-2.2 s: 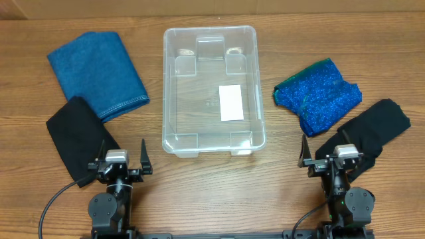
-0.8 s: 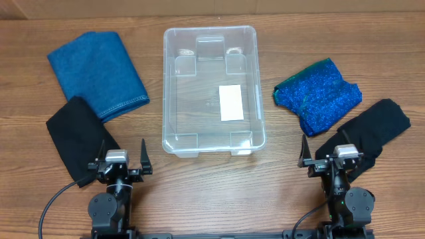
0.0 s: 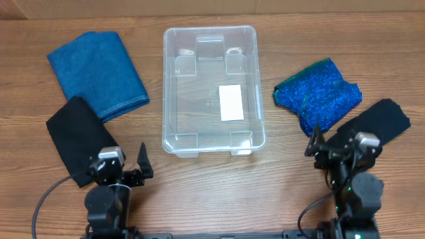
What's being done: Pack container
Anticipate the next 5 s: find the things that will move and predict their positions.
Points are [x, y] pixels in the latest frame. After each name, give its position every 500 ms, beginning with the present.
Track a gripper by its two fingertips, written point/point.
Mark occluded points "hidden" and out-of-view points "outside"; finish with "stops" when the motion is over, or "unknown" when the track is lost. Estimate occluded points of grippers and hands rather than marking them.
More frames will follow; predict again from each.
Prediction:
blue sequin cloth: [318, 95] [318, 95] [318, 95] [315, 93] [311, 92] [297, 72] [260, 42] [208, 74] [204, 79] [206, 87] [207, 86]
robot's left gripper: [107, 148]/[142, 144] [99, 122]/[137, 118] [106, 114]/[143, 111] stops
robot's right gripper: [316, 124]/[351, 129] [324, 80]/[356, 91] [332, 97]/[357, 115] [325, 106]/[347, 124] [323, 101]/[331, 108] [331, 81]/[332, 82] [259, 46]/[260, 46] [217, 70]/[217, 70] [211, 71]/[212, 71] [214, 75]/[239, 64] [364, 35]/[399, 56]

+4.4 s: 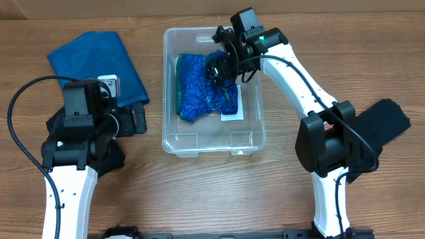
small black cloth: [349, 149] [349, 149] [349, 149] [349, 149] [349, 149] [339, 149] [314, 87] [260, 66] [234, 77] stops
robot's right gripper: [210, 77]/[234, 66] [313, 20]/[350, 31] [403, 90]/outside [362, 145]/[380, 175] [353, 147]/[366, 175] [346, 154]/[347, 155] [334, 80]/[335, 81] [240, 71]/[242, 70] [237, 68]/[239, 68] [235, 67]/[236, 67] [228, 70]/[230, 69]

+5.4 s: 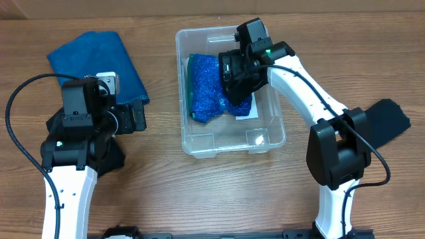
small black cloth: [375, 127] [375, 127] [375, 127] [375, 127] [375, 127] [375, 127] [369, 123] [353, 106] [269, 78] [224, 114] [209, 123]
robot's right gripper: [228, 70]/[257, 66] [237, 62]/[238, 62] [243, 85]/[248, 83] [289, 35]/[308, 35] [415, 91]/outside [377, 126]/[390, 153] [367, 129]/[371, 136] [360, 101]/[361, 102] [273, 83]/[274, 83] [225, 117]/[226, 116] [210, 126]/[211, 126]

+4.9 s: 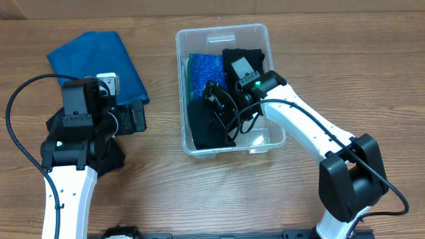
large black folded cloth: [84, 141] [84, 141] [84, 141] [84, 141] [84, 141] [84, 141] [85, 140] [87, 140] [89, 140] [136, 106] [193, 78]
robot's left gripper: [106, 111]/[142, 108] [106, 111]/[142, 108] [105, 111]/[142, 108] [105, 111]/[141, 108] [105, 114]/[142, 111] [80, 123]/[117, 111] [51, 178]/[68, 146] [61, 170]/[79, 146] [79, 151]/[80, 150] [73, 111]/[74, 111] [205, 78]/[206, 78]
robot's right gripper: [210, 129]/[211, 128] [203, 136]/[217, 128] [234, 88]/[251, 81] [303, 109]/[303, 109] [275, 117]/[275, 117] [305, 96]/[326, 101] [304, 95]/[328, 102] [304, 95]/[328, 102] [304, 95]/[328, 102] [304, 95]/[328, 102] [310, 96]/[336, 105]

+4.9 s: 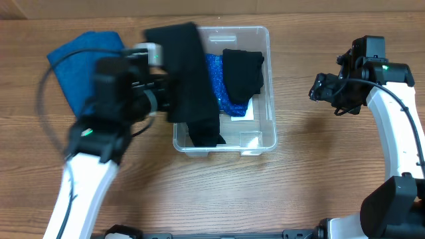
small black cloth: [203, 120] [203, 120] [203, 120] [203, 120] [202, 119] [197, 115] stops
large black folded cloth: [183, 72] [233, 104] [241, 110] [241, 110] [236, 109] [233, 108] stops
folded blue jeans: [98, 78] [98, 78] [98, 78] [98, 78] [98, 78] [98, 78] [98, 78] [98, 78] [98, 78] [107, 76] [112, 67]
robot's left gripper: [179, 77]/[180, 77] [243, 102]/[244, 102] [220, 98]/[228, 97] [241, 80]/[241, 80] [230, 126]/[230, 126] [218, 113]/[224, 114] [109, 65]/[132, 58] [48, 107]/[67, 86] [61, 106]/[77, 88] [90, 88]/[97, 80] [96, 75]/[97, 74]

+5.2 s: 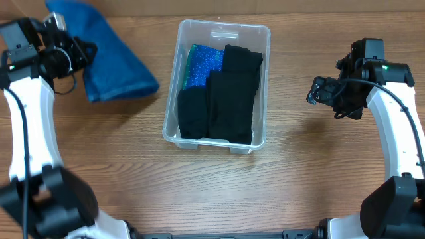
folded blue jeans: [106, 53] [202, 53] [235, 62] [227, 76] [223, 81] [222, 83] [221, 84] stops
robot's left gripper: [94, 46]/[95, 45] [226, 44]/[227, 45] [228, 58]/[229, 58] [203, 73]/[207, 73] [184, 80]/[199, 80] [212, 24]/[219, 26] [217, 62]/[222, 62] [229, 69]/[235, 70] [236, 126]/[240, 127] [197, 68]/[222, 72] [94, 64]/[128, 51]
robot's right gripper: [308, 100]/[337, 110] [308, 100]/[337, 109] [308, 100]/[337, 109] [307, 100]/[337, 109] [307, 100]/[337, 109] [307, 100]/[337, 109] [307, 101]/[337, 110] [307, 100]/[337, 109] [307, 100]/[337, 109] [308, 88]/[339, 95] [305, 71]/[305, 71]

